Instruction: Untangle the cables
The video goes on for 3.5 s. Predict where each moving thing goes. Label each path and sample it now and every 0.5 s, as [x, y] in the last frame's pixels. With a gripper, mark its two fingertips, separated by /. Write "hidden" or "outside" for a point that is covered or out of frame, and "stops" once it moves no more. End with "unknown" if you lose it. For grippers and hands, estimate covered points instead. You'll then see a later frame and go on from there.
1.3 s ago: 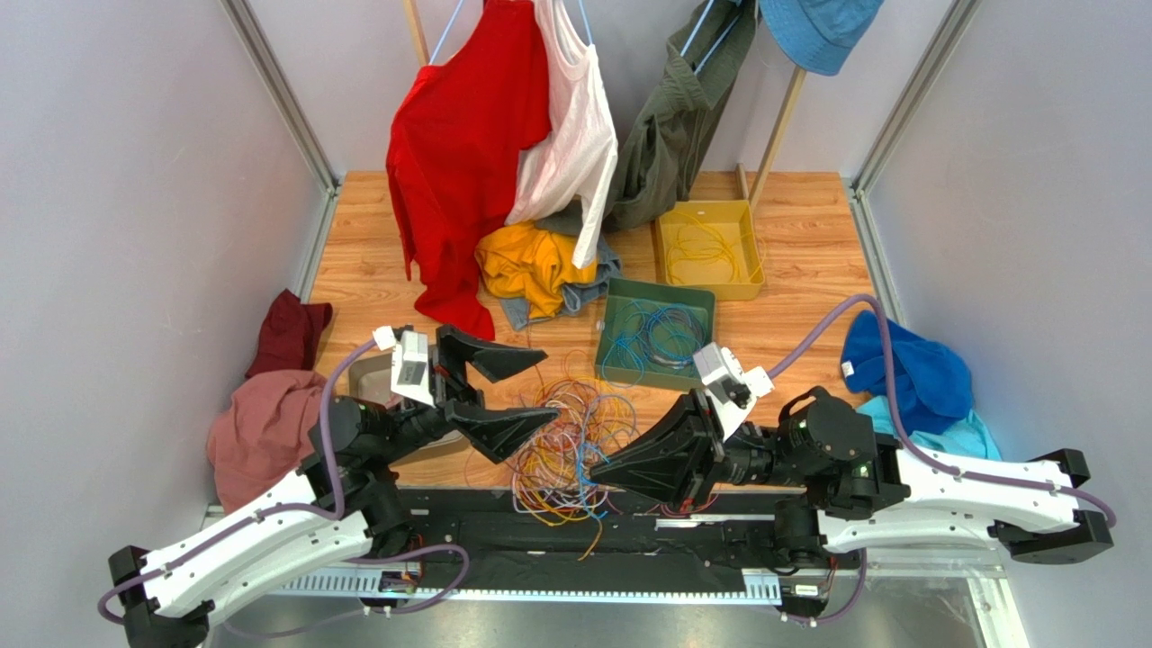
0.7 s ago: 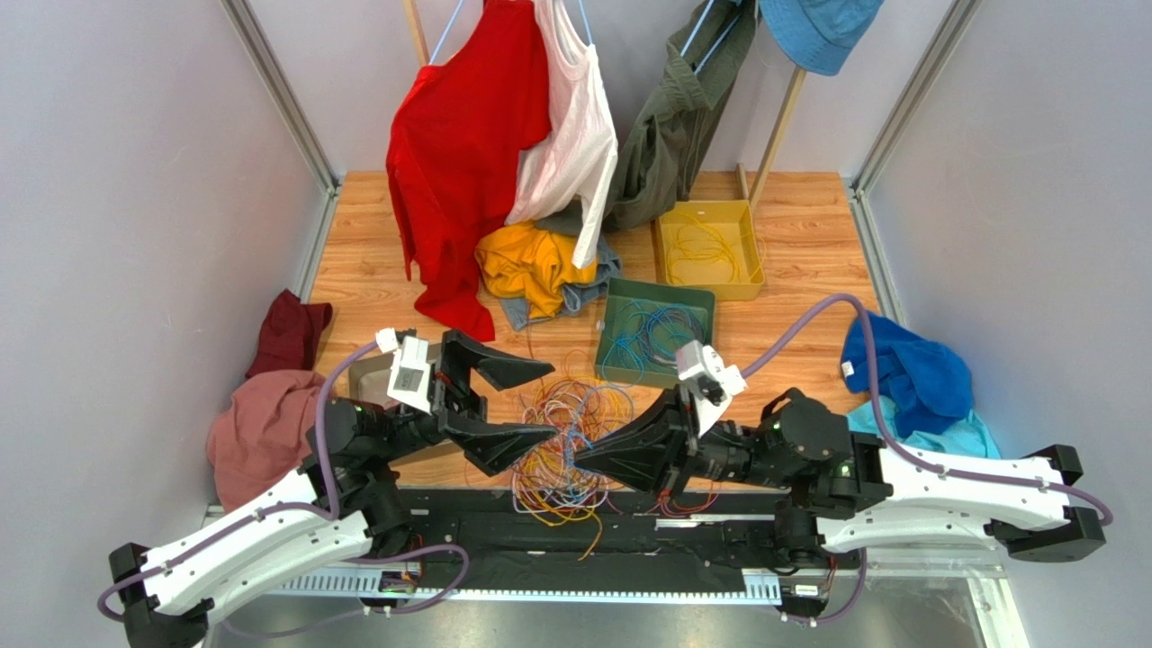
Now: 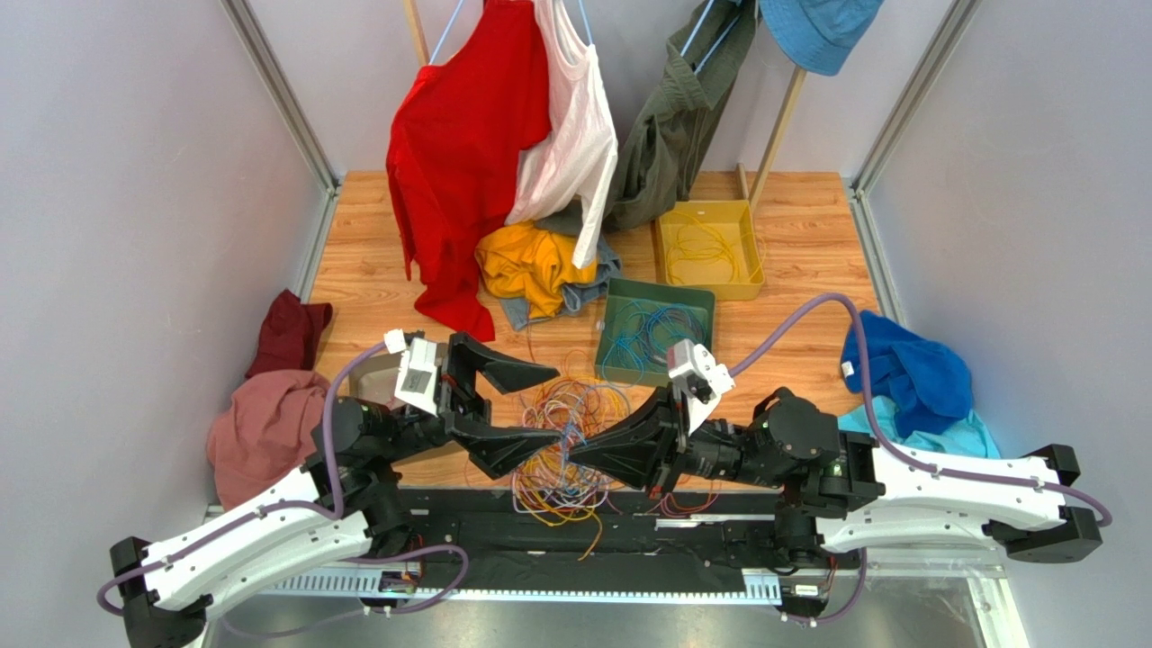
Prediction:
blue cable: [569, 452] [569, 459] [564, 445] [558, 492] [656, 333] [668, 338] stops
robot's left gripper: [558, 372]/[563, 429] [572, 378]/[578, 432] [555, 361]/[567, 403] [488, 315]/[531, 324] [432, 341]/[477, 336] [443, 377]/[484, 371] [449, 386]/[490, 380] [456, 390]/[496, 385]
robot's right gripper: [569, 451]/[569, 451] [563, 454]/[563, 454] [557, 461]/[557, 461] [568, 484]/[568, 484] [631, 341]/[631, 341] [666, 262]/[666, 262] [656, 272]/[656, 272] [633, 345]/[664, 344]

